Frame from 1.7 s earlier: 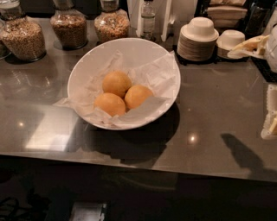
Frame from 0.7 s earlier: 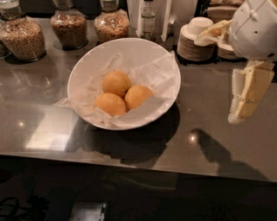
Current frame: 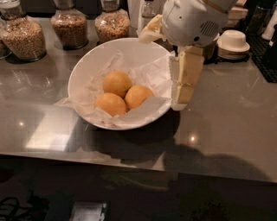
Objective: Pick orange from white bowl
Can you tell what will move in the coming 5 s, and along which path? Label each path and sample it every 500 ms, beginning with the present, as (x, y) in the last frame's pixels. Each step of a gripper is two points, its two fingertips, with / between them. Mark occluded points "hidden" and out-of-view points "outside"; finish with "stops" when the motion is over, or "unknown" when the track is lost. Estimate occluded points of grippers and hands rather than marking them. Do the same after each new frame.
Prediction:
robot gripper: (177, 108)/(140, 40) (150, 110)/(115, 47) (124, 111)/(90, 55) (124, 105)/(92, 49) (124, 92)/(98, 36) (131, 86)/(112, 31) (138, 81)/(126, 26) (140, 101)/(144, 54) (139, 107)/(149, 62) (140, 108)/(151, 61) (136, 109)/(147, 65)

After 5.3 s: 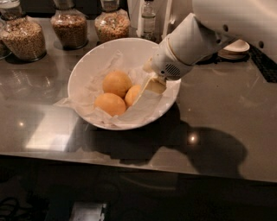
robot gripper: (134, 110)/(144, 69) (130, 114)/(140, 71) (128, 118)/(137, 77) (133, 117)/(142, 74) (139, 111)/(147, 71) (139, 112)/(147, 73) (137, 115)/(146, 79) (132, 118)/(143, 81) (126, 120)/(138, 84) (127, 117)/(139, 85) (130, 114)/(140, 85)

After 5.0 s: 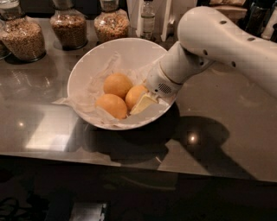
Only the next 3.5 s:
orange: (139, 98) (145, 94) (168, 78) (194, 67) (213, 69) (205, 74) (180, 90) (151, 108)
orange: (111, 107) (118, 109) stops
robot gripper: (130, 114)/(140, 85) (138, 110)/(145, 81) (162, 96)/(165, 64) (186, 90)/(183, 50) (201, 98)/(193, 47) (193, 104)/(185, 52) (169, 123)/(160, 65) (140, 141)/(132, 81)

